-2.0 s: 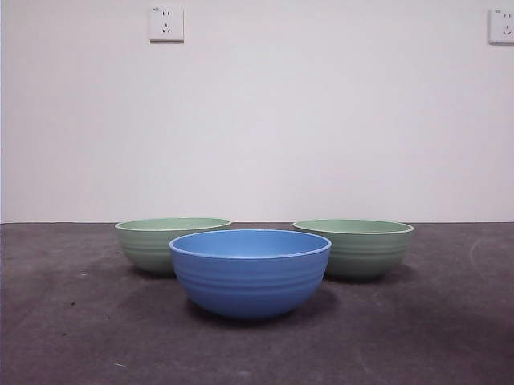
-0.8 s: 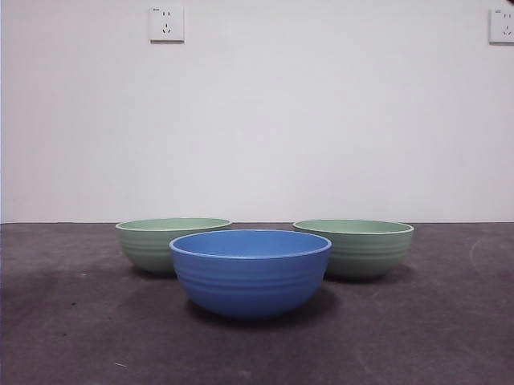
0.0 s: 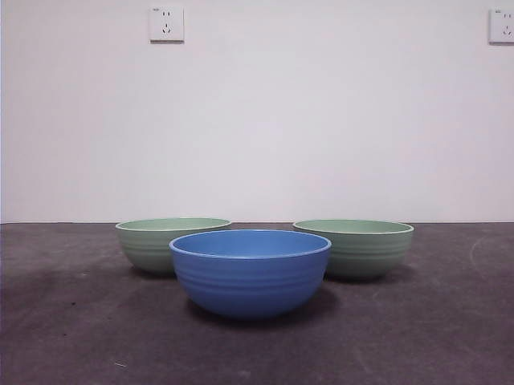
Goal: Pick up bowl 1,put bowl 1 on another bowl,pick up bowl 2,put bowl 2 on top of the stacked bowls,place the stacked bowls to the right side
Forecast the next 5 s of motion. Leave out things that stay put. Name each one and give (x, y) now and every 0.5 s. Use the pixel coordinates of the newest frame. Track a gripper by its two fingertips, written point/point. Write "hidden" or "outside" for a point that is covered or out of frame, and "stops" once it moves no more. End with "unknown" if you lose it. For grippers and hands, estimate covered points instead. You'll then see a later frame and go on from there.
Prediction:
green ribbed bowl: (353, 249) (353, 249) (353, 249) (353, 249) (353, 249) (353, 249) (357, 245) (352, 190) (313, 160) (267, 199) (253, 236)
right gripper: outside outside (441, 48)/(507, 73) (396, 165)/(476, 194) (380, 208)/(447, 227) (390, 229)/(427, 240) (401, 237)/(417, 242) (399, 184)/(410, 188) (362, 149)/(376, 156) (320, 184)/(333, 188) (307, 177)/(323, 183)

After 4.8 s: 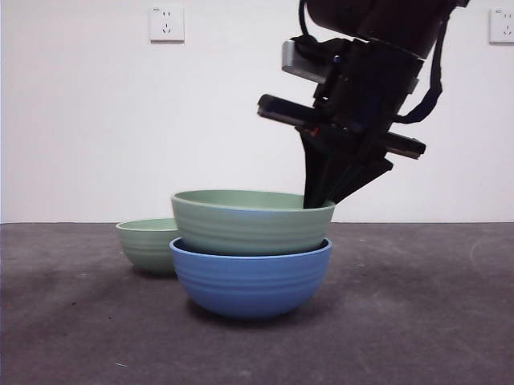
green ribbed bowl: (253, 232) (252, 241) (252, 247) stops
green ribbed bowl: (173, 245) (173, 245) (173, 245) (173, 245) (169, 245) (163, 214) (212, 196) (250, 214) (252, 232) stops
left gripper: outside outside (36, 110)/(90, 99) (99, 209)/(152, 201) (115, 234)/(135, 231) (116, 203)/(121, 201) (163, 177)/(171, 175) (201, 192)/(210, 190) (192, 173)/(217, 167) outside outside
right gripper: (307, 214)/(316, 217) (306, 132)/(332, 142) (306, 79)/(342, 95) outside outside outside outside outside (410, 0)/(452, 21) (355, 100)/(411, 125) (285, 235)/(349, 262)

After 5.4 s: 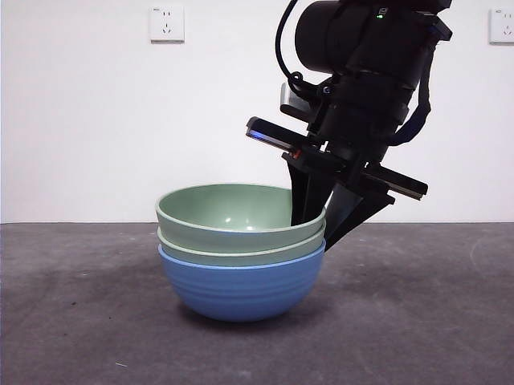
green ribbed bowl: (241, 249) (282, 203) (392, 218) (394, 230) (398, 233) stops
green ribbed bowl: (240, 229) (281, 184) (391, 201) (394, 215) (397, 220) stops
blue ribbed bowl: (242, 274) (282, 224) (392, 236) (395, 247) stops
right gripper: (296, 240)/(321, 254) (330, 194)/(354, 204) (432, 209)/(454, 220) (433, 225)/(455, 236) (426, 213)/(461, 229) (449, 115)/(487, 130) outside outside outside outside outside

